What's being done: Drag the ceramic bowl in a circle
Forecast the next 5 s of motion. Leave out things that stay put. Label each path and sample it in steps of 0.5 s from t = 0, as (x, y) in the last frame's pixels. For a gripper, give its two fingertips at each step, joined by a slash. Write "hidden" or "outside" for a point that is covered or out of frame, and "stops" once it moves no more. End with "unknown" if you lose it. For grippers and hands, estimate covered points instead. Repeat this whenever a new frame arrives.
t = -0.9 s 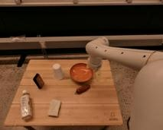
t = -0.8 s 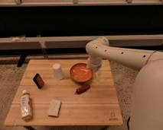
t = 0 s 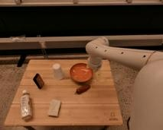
orange ceramic bowl: (81, 73) (81, 73) (81, 73) (81, 73) (81, 73) (81, 73) (81, 73) (81, 73) (81, 73) (81, 74) (80, 76)
robot's right gripper: (95, 79)/(86, 68) (95, 79)/(86, 68) (95, 81)/(82, 67) (92, 82)/(79, 68) (91, 83)/(78, 69) (91, 85)/(77, 71) (90, 85)/(77, 72) (90, 86)/(76, 74) (89, 86)/(76, 74) (88, 86)/(77, 76) (84, 84)/(80, 80)

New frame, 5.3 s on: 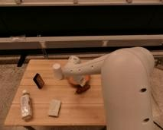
orange ceramic bowl: (79, 77) (67, 82) (68, 82) (70, 84) (71, 87) (71, 90) (72, 89) (76, 90) (78, 92) stops
white cup: (58, 72) (54, 71) stops
dark red pepper: (83, 89) (83, 89) (83, 89) (83, 90) (84, 90) (84, 91) (85, 91) (91, 92) (99, 93) (102, 92) (102, 92)
robot's right gripper: (80, 84)/(79, 83) (76, 85)/(75, 85) (79, 88)/(74, 85) (79, 86)/(77, 85) (85, 90)/(78, 87) (80, 93)/(79, 92) (84, 92)/(77, 89) (87, 93)/(79, 90) (88, 91)/(81, 88) (87, 90)/(74, 84) (88, 90)/(72, 83)

